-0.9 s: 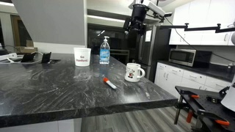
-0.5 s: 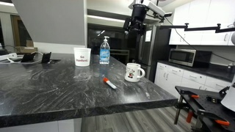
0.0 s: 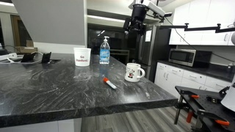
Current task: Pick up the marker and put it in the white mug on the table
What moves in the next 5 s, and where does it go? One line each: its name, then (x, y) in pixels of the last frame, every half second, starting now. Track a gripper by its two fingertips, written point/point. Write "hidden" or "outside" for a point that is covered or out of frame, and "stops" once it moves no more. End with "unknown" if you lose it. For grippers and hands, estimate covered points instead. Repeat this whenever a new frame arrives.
marker with orange cap: (110, 83) (110, 83) (110, 83) (110, 83) (110, 83) (110, 83) (110, 83) (108, 84) (108, 83) (110, 78) (114, 68)
gripper: (137, 42)/(127, 39) (137, 42)/(126, 39) (131, 47)/(118, 45) (124, 61)/(109, 62) (117, 72)/(101, 75) (115, 80)/(100, 83) (112, 82)/(98, 84) (112, 86)/(99, 87) (111, 86)/(104, 87) (112, 85)/(109, 85) (118, 69)/(115, 69)

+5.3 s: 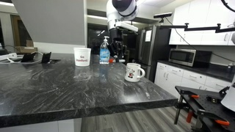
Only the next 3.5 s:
marker with orange cap: (117, 60) (124, 60) (131, 60) (136, 60) (136, 63) (135, 68) (134, 71) (134, 71)
gripper: (120, 63)/(117, 63) (129, 61)/(127, 61) (135, 60)/(132, 61) (139, 60)/(137, 60) (145, 61)/(143, 62) (146, 61)/(143, 62) (141, 60)/(133, 60) (132, 55)/(122, 55)

